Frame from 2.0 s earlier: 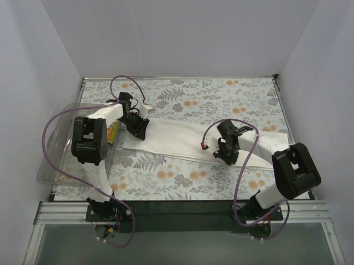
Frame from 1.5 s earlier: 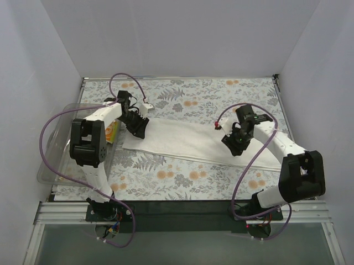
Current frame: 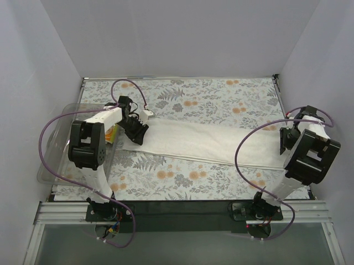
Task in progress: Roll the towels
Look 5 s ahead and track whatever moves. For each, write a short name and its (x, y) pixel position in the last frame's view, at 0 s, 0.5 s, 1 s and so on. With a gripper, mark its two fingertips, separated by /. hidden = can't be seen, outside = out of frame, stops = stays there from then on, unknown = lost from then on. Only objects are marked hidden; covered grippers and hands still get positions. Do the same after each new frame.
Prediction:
white towel: (206, 142) (208, 142) (211, 142) (213, 142) (199, 141) (192, 141) stops
robot's left gripper: (139, 140)/(142, 144) (140, 140)/(143, 144) (140, 139)/(143, 143) (140, 133)/(148, 143) (141, 129)/(151, 139) (139, 127)/(151, 135) (138, 127)/(150, 135) (137, 126)/(149, 135) (146, 138)/(148, 139) (156, 117)/(159, 119) (159, 114)/(164, 118)
robot's right gripper: (281, 153)/(290, 154) (282, 154)/(291, 156) (282, 154)/(284, 155) (295, 145)/(296, 145) (242, 129)/(243, 129) (217, 135)/(218, 135) (214, 138)/(215, 138) (208, 137)/(216, 138) (229, 129)/(232, 128) (223, 157)/(227, 154) (211, 137)/(215, 134)

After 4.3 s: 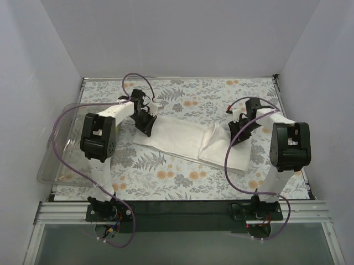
white towel: (193, 143) (192, 141) (191, 139) (189, 138) (187, 137) (184, 137) (183, 137) (183, 136) (183, 133) (180, 129) (181, 128)
robot's left gripper: (150, 135)/(151, 136) (160, 106)/(166, 112) (162, 129)/(167, 132) (163, 119)/(167, 122) (155, 112)/(163, 126) (164, 164)/(161, 178) (173, 177)/(169, 188) (177, 179)/(176, 181) (177, 157)/(177, 159) (172, 147)/(172, 148) (171, 143)/(172, 147)
robot's right gripper: (230, 146)/(233, 145) (209, 148)/(212, 145) (207, 136)/(209, 135) (202, 141)/(204, 140) (199, 141)/(204, 140) (185, 148)/(187, 147) (184, 160)/(185, 159) (184, 162)/(186, 162) (194, 134)/(198, 131) (195, 134)/(198, 131) (187, 146)/(189, 144)

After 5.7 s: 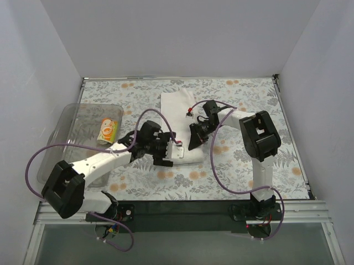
white towel: (181, 128) (181, 128) (180, 128) (179, 132) (179, 130) (178, 131) (179, 136) (180, 137) (181, 137) (181, 138) (182, 140)
robot's left gripper: (172, 141)/(170, 160) (180, 147)/(178, 164) (183, 155)/(182, 162) (180, 160)/(180, 163) (180, 158)/(181, 159) (180, 158)/(180, 159) (162, 145)/(164, 149) (164, 148)/(164, 166) (176, 156)/(172, 172) (177, 159)/(175, 166) (180, 163)/(178, 169)
robot's right gripper: (188, 150)/(189, 149) (187, 150)/(188, 150) (190, 149)/(191, 149) (211, 131)/(219, 120) (190, 159)/(191, 146) (186, 160)/(186, 158) (187, 165)/(187, 163) (183, 165)/(183, 165) (182, 164)/(182, 165) (184, 161)/(186, 162) (207, 132)/(210, 130)

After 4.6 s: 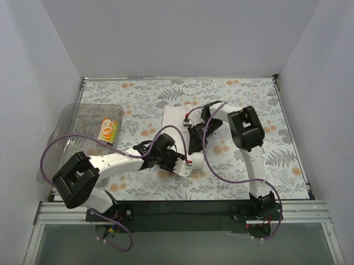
white towel: (181, 139) (183, 141) (182, 141) (180, 143) (177, 147) (176, 150) (178, 150) (181, 148) (181, 148) (178, 149) (177, 150)
robot's left gripper: (179, 161)/(177, 168) (180, 161)/(179, 166) (180, 160)/(179, 162) (177, 159)/(177, 161) (158, 136)/(161, 147) (167, 157)/(164, 176) (172, 158)/(169, 168) (177, 159)/(175, 164) (178, 157)/(177, 160) (178, 160)/(178, 162) (171, 147)/(172, 154)
robot's right gripper: (189, 154)/(191, 156) (209, 136)/(212, 132) (192, 162)/(193, 147) (187, 161)/(187, 160) (184, 165)/(184, 164) (180, 165)/(180, 165) (181, 163)/(181, 164) (200, 140)/(203, 138) (199, 152)/(204, 140) (188, 166)/(187, 156) (184, 162)/(184, 158)

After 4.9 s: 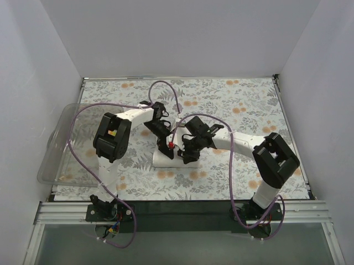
white towel: (176, 149) (177, 155) (176, 159) (175, 159) (174, 158) (173, 156) (172, 154) (171, 153) (170, 152) (170, 153) (173, 157)
robot's left gripper: (173, 151)/(173, 157) (145, 125)/(151, 135) (144, 105)/(152, 127) (167, 152)/(162, 173) (169, 161)/(166, 169) (166, 162)/(164, 168) (167, 157)/(166, 160) (167, 156)/(166, 158) (166, 154)/(165, 156) (155, 128)/(156, 137) (159, 142)/(155, 164)
robot's right gripper: (185, 163)/(184, 158) (186, 169)/(186, 165) (183, 170)/(183, 169) (181, 168)/(182, 169) (181, 166)/(182, 168) (201, 137)/(204, 136) (196, 152)/(201, 138) (184, 163)/(183, 143) (180, 155)/(179, 150) (180, 156)/(180, 151) (182, 157)/(182, 154)

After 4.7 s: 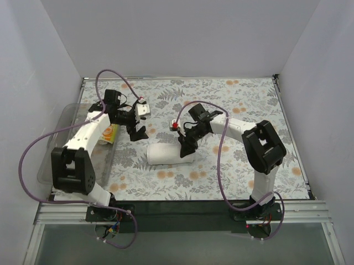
white towel: (171, 153) (175, 159) (178, 161) (180, 163) (181, 164) (176, 155) (152, 126) (102, 125) (81, 127) (81, 131) (81, 131)
robot's left gripper: (147, 119)/(149, 138) (169, 152)/(163, 173) (178, 155)/(172, 172) (179, 159)/(174, 171) (181, 160)/(177, 170) (176, 156)/(173, 166) (151, 111)/(155, 118) (82, 110)/(92, 113) (76, 129)/(86, 130) (77, 133)/(87, 134) (77, 133)/(86, 134)
robot's right gripper: (181, 157)/(180, 153) (183, 161)/(183, 159) (183, 165)/(184, 164) (185, 165)/(185, 165) (189, 162)/(190, 163) (206, 137)/(211, 135) (212, 133)/(219, 131) (213, 135)/(220, 134) (214, 139)/(221, 138) stops

